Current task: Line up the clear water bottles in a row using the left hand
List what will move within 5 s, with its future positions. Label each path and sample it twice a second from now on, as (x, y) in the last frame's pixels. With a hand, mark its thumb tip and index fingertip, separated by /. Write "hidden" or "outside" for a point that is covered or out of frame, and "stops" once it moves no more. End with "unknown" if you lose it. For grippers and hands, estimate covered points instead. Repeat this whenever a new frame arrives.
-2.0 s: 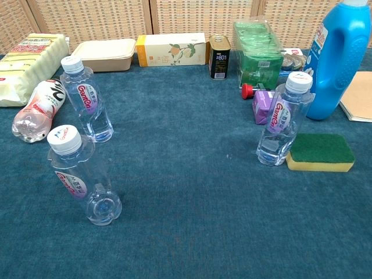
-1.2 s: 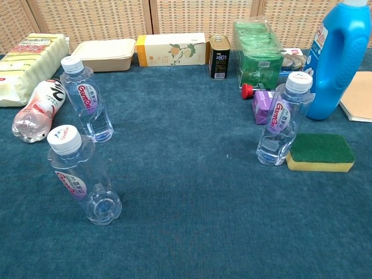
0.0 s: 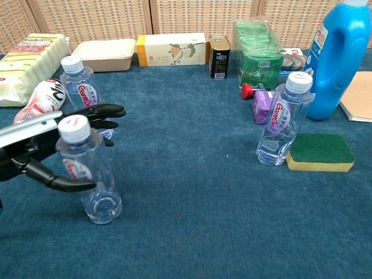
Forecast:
clear water bottle with white cap: (90, 171) (109, 156) (143, 106) (204, 91) (220, 102) (221, 117) (214, 119) stops
black and silver robot hand: (95, 185)/(123, 108) (126, 166)/(132, 128) (162, 117)/(165, 79) (224, 100)/(221, 64) (239, 110)/(238, 78) (241, 126)/(242, 92) (238, 127)/(243, 66) (223, 76)/(224, 0) outside (20, 20)/(24, 0) (57, 80)/(61, 30)

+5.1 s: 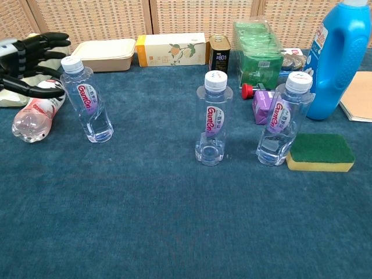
clear water bottle with white cap: (87, 101) (87, 101) (91, 102) (106, 91) (147, 99) (157, 111) (149, 114) (148, 115) (145, 116) (144, 116) (142, 116)
black and silver robot hand: (64, 92)/(69, 36) (88, 108)/(92, 56) (102, 106)/(105, 78) (120, 95)/(119, 67) (162, 104)/(160, 74) (172, 117)/(170, 86) (165, 120)/(163, 89) (163, 121)/(161, 90) (161, 122)/(160, 90) (157, 124)/(163, 83) (139, 113)/(149, 52)

